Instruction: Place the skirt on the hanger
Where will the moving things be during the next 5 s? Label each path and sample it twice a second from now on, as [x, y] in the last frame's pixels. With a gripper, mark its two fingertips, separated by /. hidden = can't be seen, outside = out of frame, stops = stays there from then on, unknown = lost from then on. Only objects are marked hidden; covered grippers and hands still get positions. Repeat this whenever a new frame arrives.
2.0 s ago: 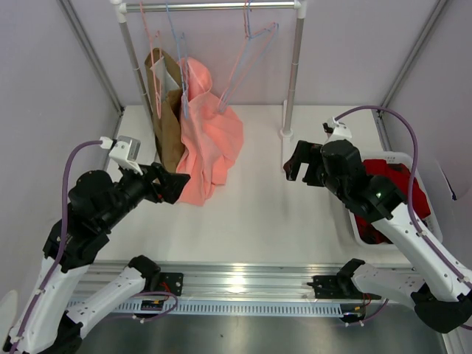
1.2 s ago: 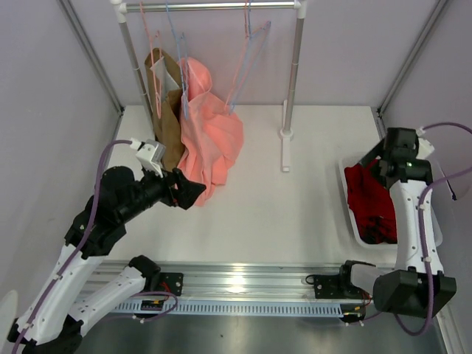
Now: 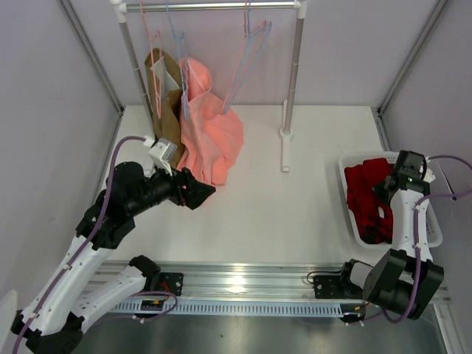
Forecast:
red skirt: [384, 194] [385, 192] [375, 161] [333, 135] [289, 172] [267, 201] stops
robot's left gripper: [196, 178]/[214, 187] [192, 177]/[212, 185] [191, 177]/[211, 185] [190, 175]/[210, 183] [198, 173]/[216, 181] [214, 206]/[232, 211] [207, 212]/[226, 215] [198, 213]/[217, 213] [201, 207]/[214, 207] [201, 206]/[214, 206] [204, 206]/[209, 206]
robot's right gripper: [379, 196]/[379, 196] [403, 149]/[403, 149] [397, 101]/[397, 102] [357, 70]/[357, 70] [272, 126]/[273, 126] [230, 172]/[230, 172] [217, 183]/[238, 180] [239, 196]/[254, 193] [245, 237]/[255, 231] [254, 249]/[267, 241] [258, 248]/[269, 242]

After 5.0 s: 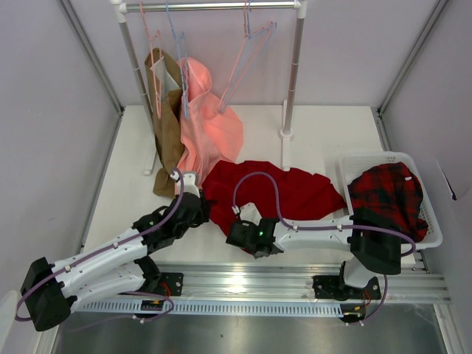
red skirt: [267, 201] [267, 201] [265, 199] [253, 196] [245, 196] [243, 201] stops
robot's left gripper: [204, 206]/[209, 206] [204, 206]/[208, 206] [205, 206]/[207, 206] [202, 199]/[202, 199] [197, 190]/[197, 190] [202, 209]/[202, 209] [208, 215]/[208, 215] stops
robot's right gripper: [260, 248]/[268, 243] [253, 253]/[268, 244] [262, 246]/[265, 245] [268, 197]/[268, 197] [257, 156]/[257, 156] [276, 198]/[276, 198] [280, 224]/[280, 224] [274, 222]/[282, 225] [268, 222]/[286, 220] [276, 226]/[294, 221] [275, 229]/[291, 222]

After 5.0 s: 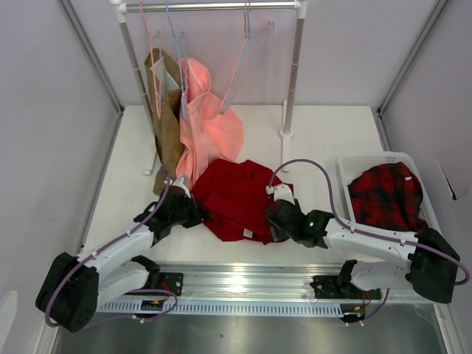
robot's right gripper: [275, 229]/[291, 222] [280, 224]/[284, 222] [272, 206]/[274, 206] [258, 215]/[259, 216] [251, 211]/[258, 214] [259, 210]/[276, 213] [258, 221]/[279, 216] [264, 226]/[285, 217] [266, 225]/[284, 215] [267, 229]/[285, 219] [276, 217]/[283, 214]

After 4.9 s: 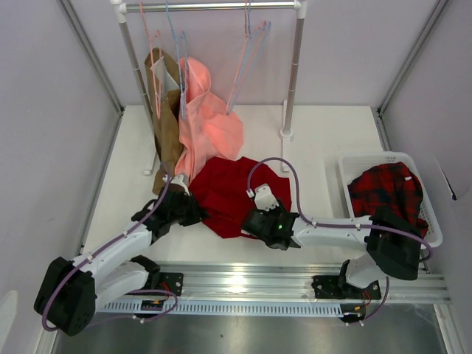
red skirt: [240, 198] [243, 196] [252, 203] stops
robot's left gripper: [204, 216]/[206, 215] [204, 209]/[206, 208] [205, 202]/[206, 202] [202, 202]/[204, 201] [201, 201]/[203, 201] [199, 204]/[203, 203] [198, 203]/[204, 201] [196, 201]/[206, 198] [195, 183]/[207, 182] [197, 92]/[214, 94] [211, 71]/[230, 73]
robot's right gripper: [276, 217]/[285, 213] [275, 195]/[277, 195] [256, 184]/[256, 184] [249, 195]/[249, 195] [246, 210]/[246, 211] [256, 205]/[267, 209] [264, 202]/[279, 206] [267, 200]/[283, 204] [272, 193]/[288, 198] [277, 192]/[294, 197] [279, 192]/[295, 197]

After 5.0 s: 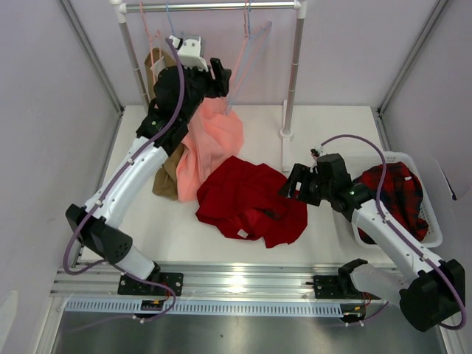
blue wire hanger: [248, 60] [248, 60] [248, 60] [248, 60] [248, 60] [248, 59] [247, 58] [246, 56] [244, 55] [239, 54] [243, 60]
robot's left gripper: [211, 68]/[230, 70] [222, 55]/[239, 59] [224, 61]/[241, 64] [227, 64]/[243, 67] [225, 62]/[242, 66] [221, 57]/[239, 60] [221, 54]/[238, 57] [220, 57]/[236, 59] [226, 58]/[232, 59] [234, 63]/[234, 63] [228, 62]/[243, 64]

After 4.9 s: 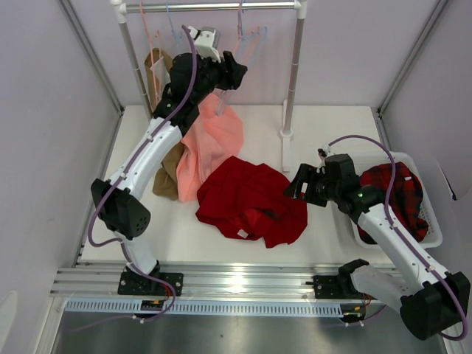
pink wire hanger: [237, 60] [243, 59] [250, 59] stops
blue wire hanger: [242, 60] [248, 60] [255, 59] [249, 57] stops
robot's left gripper: [231, 64]/[245, 67] [217, 40]/[233, 41] [227, 64]/[242, 66] [220, 56]/[238, 58] [222, 52]/[240, 53] [227, 58]/[243, 58] [224, 67]/[241, 67] [225, 57]/[243, 57] [235, 54]/[254, 55] [240, 57]/[257, 57] [242, 62]/[257, 62]

